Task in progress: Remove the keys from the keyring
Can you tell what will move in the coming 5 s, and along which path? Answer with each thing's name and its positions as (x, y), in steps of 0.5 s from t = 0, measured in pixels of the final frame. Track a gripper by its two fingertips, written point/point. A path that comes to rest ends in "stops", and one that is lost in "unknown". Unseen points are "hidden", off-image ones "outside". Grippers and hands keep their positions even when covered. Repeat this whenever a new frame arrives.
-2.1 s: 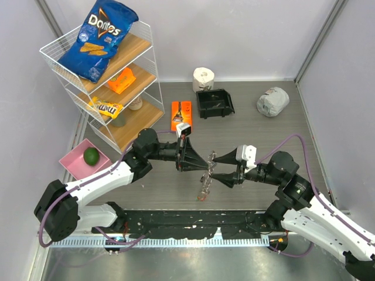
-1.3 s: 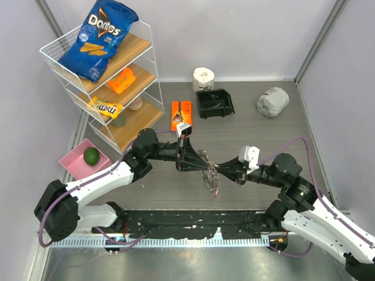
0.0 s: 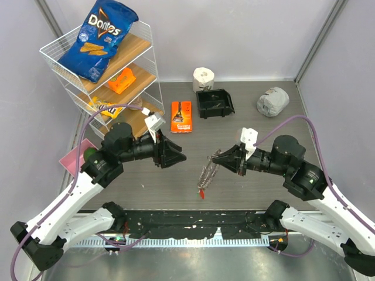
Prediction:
large metal keyring with keys: (209, 170) (199, 173) (202, 176) (200, 177) (197, 179) (196, 180) (198, 176) (194, 182) (190, 187) stops
robot's left gripper: (182, 150)/(186, 156) (191, 156)/(192, 166) (195, 157)/(195, 167) (196, 158)/(195, 168) (199, 163)/(198, 170) (201, 168)/(200, 172) (197, 168)/(197, 168) (193, 176)/(193, 176) (192, 181)/(192, 181) stops
robot's right gripper: (213, 159)/(214, 157) (207, 161)/(208, 160) (205, 165)/(206, 164) (205, 167)/(205, 166) (204, 168)/(204, 167) (203, 168)/(203, 167) (207, 170)/(207, 168) (208, 179)/(208, 169) (203, 187)/(202, 178) (195, 188)/(194, 179) (191, 187)/(191, 181)

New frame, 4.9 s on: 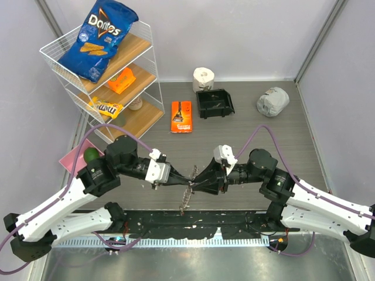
large metal keyring with keys: (189, 188) (190, 188) (191, 188) (192, 188) (194, 188) (195, 188) (197, 190) (199, 193) (199, 193) (205, 196) (202, 194)
robot's left gripper: (190, 183)/(190, 183) (188, 181)/(188, 181) (190, 181)/(190, 181) (192, 178)/(192, 178) (192, 173)/(192, 179) (191, 174)/(191, 184) (193, 176)/(193, 184) (197, 183)/(195, 188) (197, 188)/(197, 188) (195, 189)/(195, 189) (199, 182)/(197, 192)
robot's right gripper: (192, 187)/(191, 181) (191, 187)/(191, 186) (197, 185)/(197, 184) (198, 183)/(198, 182) (198, 182)/(198, 181) (200, 181)/(200, 179) (202, 184)/(202, 183) (202, 185)/(202, 184) (204, 186)/(204, 184) stops

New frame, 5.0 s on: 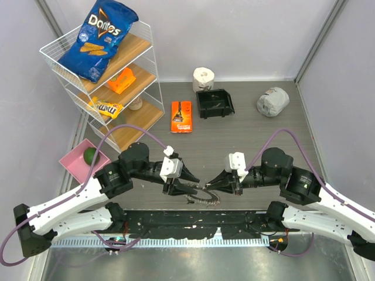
large metal keyring with keys: (202, 194) (201, 194) (201, 195) (202, 200) (201, 204) (199, 201) (196, 201) stops
robot's left gripper: (199, 182)/(197, 192) (202, 176)/(200, 193) (207, 183)/(203, 197) (206, 189)/(204, 195) (205, 194)/(205, 194) (202, 192)/(202, 192) (199, 193)/(199, 193) (198, 194)/(198, 194) (199, 193)/(199, 193) (202, 192)/(202, 192) (204, 191)/(204, 191)

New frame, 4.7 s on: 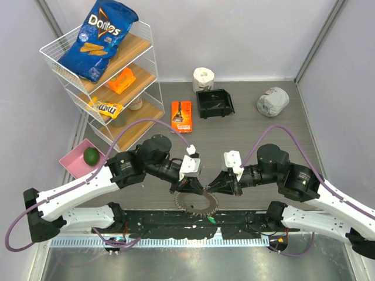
large metal keyring with keys: (196, 201) (195, 201) (194, 200) (192, 195) (190, 189) (193, 188) (196, 186) (197, 184) (197, 186) (201, 188) (200, 188)
robot's left gripper: (203, 191)/(203, 191) (203, 188)/(203, 188) (200, 184)/(200, 185) (196, 181)/(196, 182) (193, 173)/(193, 173) (193, 173)/(193, 173) (196, 174)/(196, 174) (189, 169)/(191, 179) (186, 165)/(188, 180) (196, 178)/(195, 187) (197, 174)/(197, 184)
robot's right gripper: (207, 189)/(206, 188) (206, 186)/(206, 185) (205, 184)/(204, 183) (200, 181)/(200, 180) (202, 182)/(202, 181) (204, 182)/(204, 181) (208, 178)/(208, 177) (206, 177)/(206, 175) (202, 178)/(203, 177) stops

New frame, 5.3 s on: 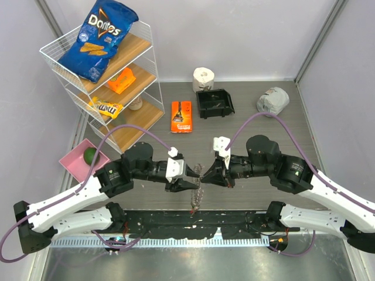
large metal keyring with keys: (197, 187) (202, 187) (202, 188) (202, 187) (201, 187) (199, 188) (199, 189) (196, 190) (196, 186) (205, 183) (202, 186)
robot's left gripper: (199, 177)/(198, 187) (201, 182)/(201, 182) (200, 181)/(200, 181) (200, 180)/(200, 180) (197, 183)/(197, 183) (197, 183)/(197, 183) (198, 184)/(198, 184) (195, 185)/(195, 185) (192, 184)/(192, 184) (197, 185)/(197, 185) (197, 175)/(198, 185)

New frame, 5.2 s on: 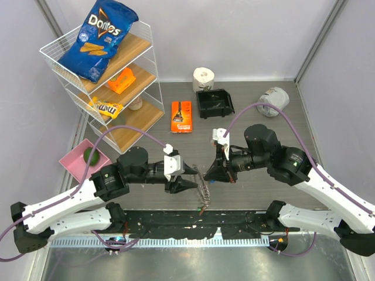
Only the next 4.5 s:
large metal keyring with keys: (201, 186) (207, 182) (206, 183) (205, 184) (206, 183) (202, 189) (197, 198) stops
robot's left gripper: (197, 174)/(198, 185) (201, 174)/(202, 182) (205, 175)/(205, 179) (206, 177)/(206, 177) (204, 178)/(204, 178) (200, 184)/(200, 184) (199, 188)/(199, 188) stops
robot's right gripper: (205, 177)/(205, 176) (205, 177)/(205, 176) (205, 177)/(205, 176) (207, 175)/(207, 175) (210, 172)/(210, 171) (210, 175)/(214, 164) (213, 188)/(214, 175) (207, 187)/(206, 180) (205, 190)/(204, 183) (203, 190)/(203, 189)

